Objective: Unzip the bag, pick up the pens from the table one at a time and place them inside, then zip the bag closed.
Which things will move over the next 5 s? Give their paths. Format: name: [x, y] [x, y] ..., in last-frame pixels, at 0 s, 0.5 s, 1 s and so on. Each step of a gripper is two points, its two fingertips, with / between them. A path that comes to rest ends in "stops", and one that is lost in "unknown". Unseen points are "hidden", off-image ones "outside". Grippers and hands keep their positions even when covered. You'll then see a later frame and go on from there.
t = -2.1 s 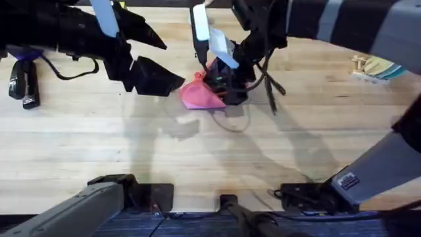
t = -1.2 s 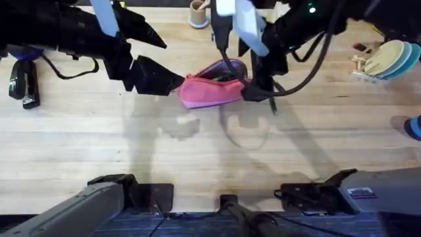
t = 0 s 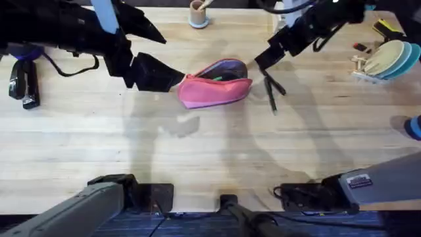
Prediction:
black pen: [272, 80] [272, 80] [272, 80] [272, 80] [272, 80] [274, 76] [279, 60] [261, 56] [239, 61] [216, 67] [214, 72]
robot's right gripper: [260, 62]/[282, 46] [254, 66]/[274, 52] [252, 72]/[271, 59] [252, 74]/[271, 62] [263, 68]/[264, 67] [264, 68]/[264, 68] [270, 39]/[270, 39] [242, 49]/[242, 49] [223, 62]/[223, 62] [208, 73]/[208, 73] [209, 83]/[206, 75]

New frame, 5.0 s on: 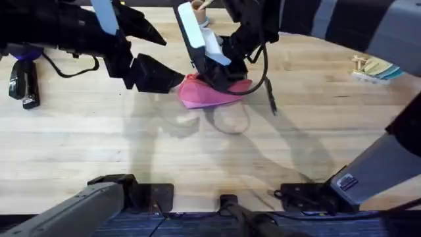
black pen: [214, 72] hidden hidden [225, 79] stops
robot's right gripper: [209, 83]/[206, 75] [212, 94]/[203, 66] [215, 89]/[208, 56] [220, 77]/[218, 39] [240, 55]/[249, 17] [252, 52]/[270, 22] [260, 68]/[281, 48] [263, 77]/[285, 57] [262, 91]/[284, 78] [260, 92]/[283, 80] [258, 96]/[279, 85]

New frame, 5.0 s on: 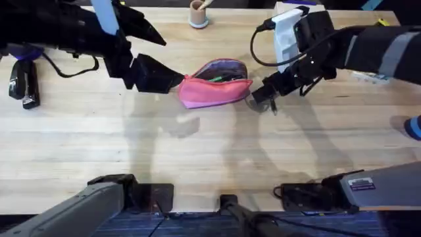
black pen: [270, 95] [272, 95] [274, 86] [272, 67] [256, 60] [242, 59] [231, 67] [223, 75] hidden hidden hidden
robot's right gripper: [258, 96]/[279, 85] [268, 90]/[275, 86] [270, 86]/[271, 86] [269, 62]/[269, 62] [261, 43]/[261, 43] [233, 53]/[233, 53] [226, 66]/[226, 66] [220, 79]/[220, 79] [213, 83]/[211, 76] [216, 94]/[208, 64] [213, 94]/[211, 64]

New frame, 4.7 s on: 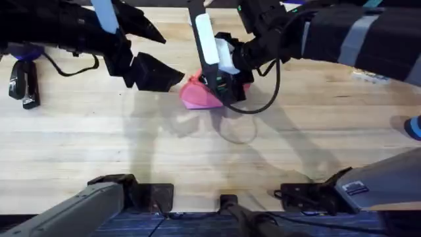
robot's left gripper: [166, 41]/[184, 71] [157, 37]/[175, 68] [125, 35]/[145, 64] [142, 50]/[151, 76] [152, 55]/[157, 80] [153, 58]/[158, 82] stops
robot's right gripper: [215, 94]/[208, 64] [213, 93]/[214, 64] [213, 88]/[221, 60] [212, 72]/[225, 44] [203, 60]/[222, 33] [192, 69]/[212, 41] [175, 76]/[198, 52] [165, 77]/[187, 54] [165, 78]/[187, 56] [168, 85]/[189, 64] [170, 87]/[189, 69]

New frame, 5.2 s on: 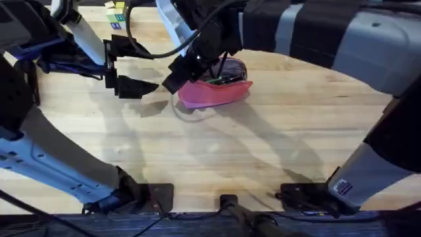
robot's left gripper: [153, 58]/[158, 82] [153, 58]/[158, 82] [153, 58]/[158, 82] [154, 58]/[158, 83] [162, 62]/[165, 83] [168, 65]/[171, 84] [182, 71]/[183, 90] [188, 77]/[188, 78] [188, 78]/[188, 78] [190, 76]/[190, 76] [191, 73]/[191, 73]
robot's right gripper: [172, 85]/[187, 71] [180, 81]/[183, 78] [181, 78]/[181, 78] [178, 72]/[178, 72] [178, 68]/[178, 68] [179, 62]/[179, 62] [179, 62]/[179, 62] [179, 63]/[179, 63] [182, 63]/[182, 63] [189, 61]/[189, 61] [195, 57]/[195, 56]

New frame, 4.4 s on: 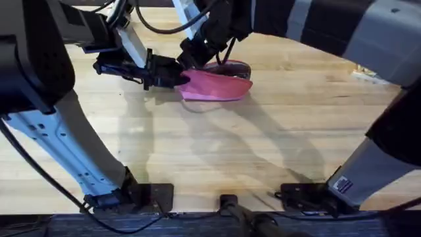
robot's right gripper: [188, 62]/[188, 62] [193, 58]/[193, 58] [219, 55]/[219, 55] [251, 48]/[251, 48] [276, 43]/[276, 43] [275, 40]/[275, 40] [249, 39]/[263, 32] [224, 40]/[257, 28] [220, 24]/[256, 24] [219, 29]/[254, 33] [217, 34]/[252, 38]

